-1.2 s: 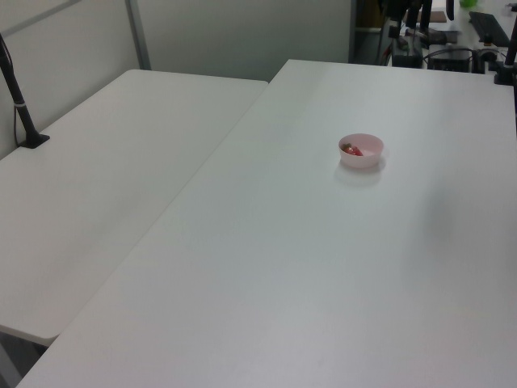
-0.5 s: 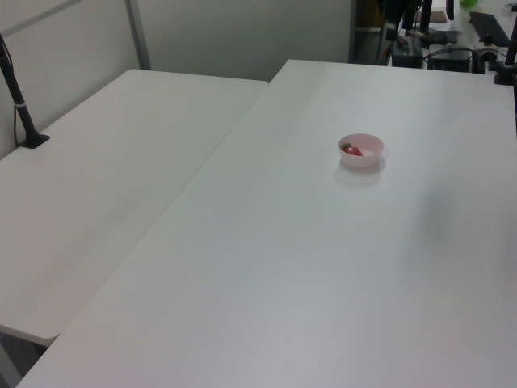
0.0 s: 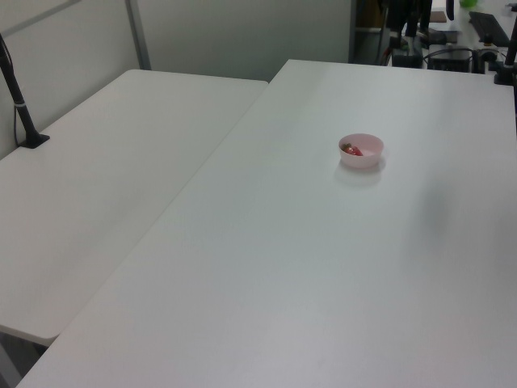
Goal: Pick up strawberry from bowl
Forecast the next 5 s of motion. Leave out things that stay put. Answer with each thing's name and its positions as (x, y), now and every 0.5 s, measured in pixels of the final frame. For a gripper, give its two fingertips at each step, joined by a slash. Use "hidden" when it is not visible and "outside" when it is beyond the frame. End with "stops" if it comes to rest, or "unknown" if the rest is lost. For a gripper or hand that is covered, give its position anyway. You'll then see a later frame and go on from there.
red strawberry: (352, 151) (352, 151) (352, 151) (352, 151) (352, 151) (352, 151) (351, 151) (350, 151) (361, 134) (391, 108) (407, 108)
gripper: (410, 36)/(395, 47) (417, 41)/(401, 52) (416, 66)/(402, 81) (382, 106)/(369, 113) (366, 131)/(351, 141) (364, 140)/(352, 148) (358, 149)/(347, 157) (354, 152)/(345, 158) (360, 135)/(353, 141) (393, 105)/(388, 110) (409, 102)/(406, 108)

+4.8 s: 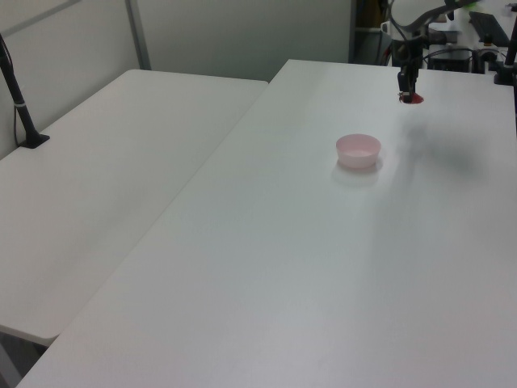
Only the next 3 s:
red strawberry: (412, 99) (402, 119) stops
gripper: (412, 97)/(408, 103) (401, 117)/(399, 124) (400, 91)/(393, 105) (403, 47)/(387, 59) (418, 36)/(402, 49) (402, 39)/(394, 53) (399, 43)/(389, 56)

